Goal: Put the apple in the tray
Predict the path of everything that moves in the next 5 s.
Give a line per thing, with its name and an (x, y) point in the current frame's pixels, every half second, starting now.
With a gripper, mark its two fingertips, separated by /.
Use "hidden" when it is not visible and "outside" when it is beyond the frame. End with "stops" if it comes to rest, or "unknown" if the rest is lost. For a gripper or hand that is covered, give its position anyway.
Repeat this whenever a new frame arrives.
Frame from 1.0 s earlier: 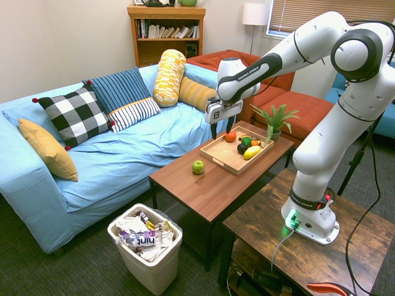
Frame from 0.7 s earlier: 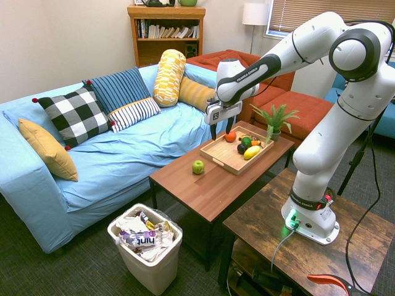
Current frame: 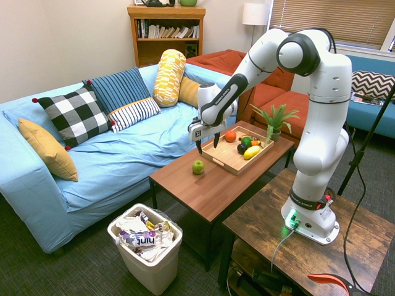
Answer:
green apple: (198, 167) (198, 167) (198, 167) (198, 167) (198, 167) (197, 165) (217, 146) (229, 145) (234, 150) (233, 153) (232, 155)
robot gripper: (201, 154)/(215, 147) (196, 162)/(210, 156) (193, 167)/(206, 161) (192, 170)/(205, 164) (191, 172)/(203, 165) (190, 168)/(202, 162) (211, 149)/(223, 144) (223, 147)/(235, 142) (228, 152)/(240, 148) (227, 155)/(239, 152) (225, 157)/(239, 153)

